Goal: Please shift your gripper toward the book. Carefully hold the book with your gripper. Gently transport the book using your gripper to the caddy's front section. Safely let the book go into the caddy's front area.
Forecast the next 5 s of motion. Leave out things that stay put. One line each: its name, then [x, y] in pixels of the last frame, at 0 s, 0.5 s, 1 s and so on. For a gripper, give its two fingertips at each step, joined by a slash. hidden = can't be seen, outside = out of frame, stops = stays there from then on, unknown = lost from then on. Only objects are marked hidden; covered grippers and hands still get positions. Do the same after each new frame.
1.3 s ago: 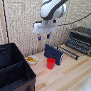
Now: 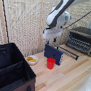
dark blue book: [53, 55] [53, 55] [53, 55] [54, 54] [53, 55] [51, 52] [55, 47] [57, 44] [59, 40] [60, 36] [59, 35]
white gripper with blue fingertips: [48, 44]/[55, 42] [49, 48]/[55, 46] [49, 51]/[56, 49] [51, 52]/[55, 51] [51, 53]/[53, 52] [49, 49]/[51, 49] [52, 44]/[54, 44] [53, 40]/[56, 40] [55, 36]/[57, 36] [56, 32]/[59, 32] [56, 31]/[59, 31]

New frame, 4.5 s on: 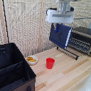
dark blue book: [60, 36] [59, 35] [58, 33] [51, 34] [46, 35] [40, 41] [33, 46] [27, 48] [22, 48] [15, 56] [13, 67]
white gripper with blue fingertips: [56, 32]/[59, 32] [56, 31]/[59, 31] [55, 30]/[59, 30] [52, 30]/[56, 31] [48, 32]/[52, 32] [42, 37]/[45, 38] [36, 42]/[39, 43] [30, 43]/[33, 44] [26, 42]/[29, 44] [21, 49]/[24, 50] [17, 53]/[21, 55]

